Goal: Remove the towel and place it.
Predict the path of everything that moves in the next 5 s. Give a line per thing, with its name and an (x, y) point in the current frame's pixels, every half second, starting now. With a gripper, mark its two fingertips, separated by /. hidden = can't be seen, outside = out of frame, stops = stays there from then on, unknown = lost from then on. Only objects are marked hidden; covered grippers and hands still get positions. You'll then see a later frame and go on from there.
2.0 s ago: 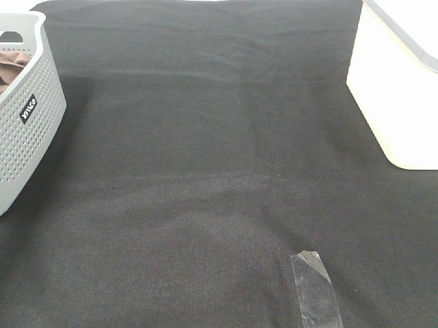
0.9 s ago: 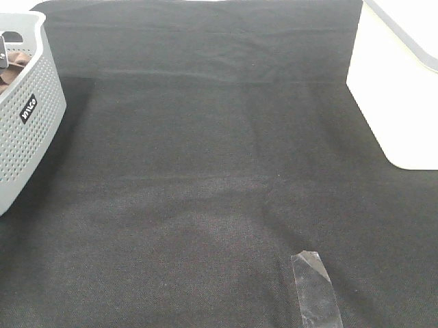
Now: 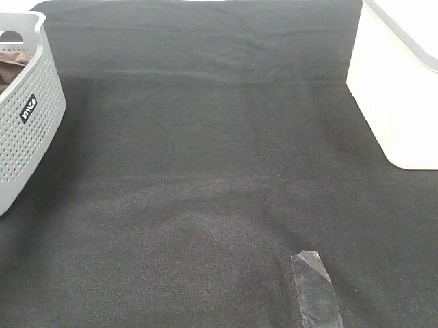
brown towel: (10, 68) (12, 60) (54, 45) (91, 42) (114, 53) (124, 56) (126, 53) (129, 48) (137, 44) (145, 40) (102, 32)
right gripper: outside outside outside outside (282, 38)/(283, 26) (216, 45)/(223, 19) (186, 82)/(208, 27) (186, 87)/(207, 33) (209, 59)/(220, 28) (232, 31)/(232, 24) outside

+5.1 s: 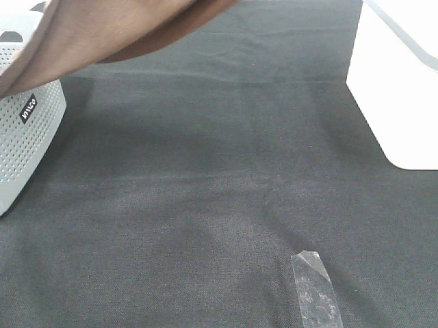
brown towel: (96, 31) (209, 66) (207, 54) (196, 39) (211, 46) (210, 51) (200, 47) (205, 50) (205, 53) (210, 54) (215, 56)

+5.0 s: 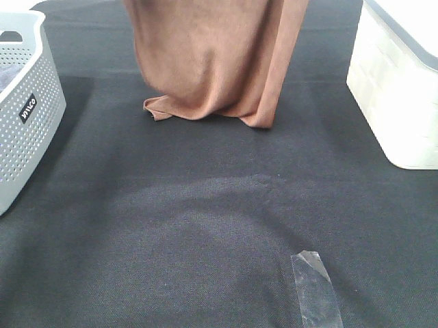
brown towel: (215, 56) (199, 55) (190, 60) (187, 71) (203, 126) (218, 182) (218, 210) (218, 235) stops

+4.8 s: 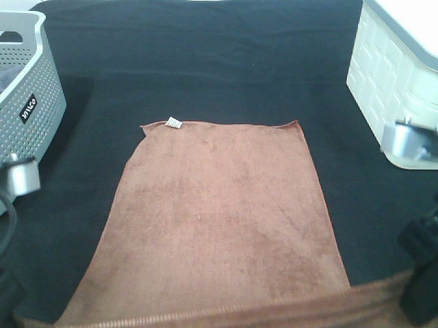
left gripper: outside outside outside outside outside outside outside outside (81, 147)/(126, 148) (93, 148)/(133, 147) (103, 155)/(140, 151)
right gripper: outside outside outside outside outside outside outside outside (307, 127)/(347, 130) (290, 130)/(325, 132) (285, 135)/(318, 137)

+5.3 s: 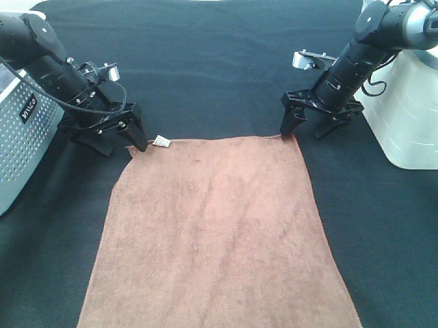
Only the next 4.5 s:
brown towel: (216, 242) (216, 242) (216, 242) (216, 242) (218, 241) (216, 230) (219, 212) (217, 197) (215, 189) (214, 194)
left gripper: (107, 154)/(144, 150) (119, 153)/(152, 146) (132, 153)/(168, 149) (135, 154)/(163, 154) (150, 140)/(154, 139) (150, 116)/(154, 115) (146, 75)/(151, 74) (141, 49)/(146, 48) (139, 42)/(143, 41) (144, 56)/(148, 55)
right gripper: (284, 135)/(317, 137) (283, 138)/(315, 141) (270, 143)/(302, 143) (282, 146)/(299, 143) (288, 146)/(292, 144) (283, 112)/(287, 110) (284, 77)/(288, 76) (283, 51)/(287, 50) (282, 40)/(286, 39) (280, 50)/(284, 49)

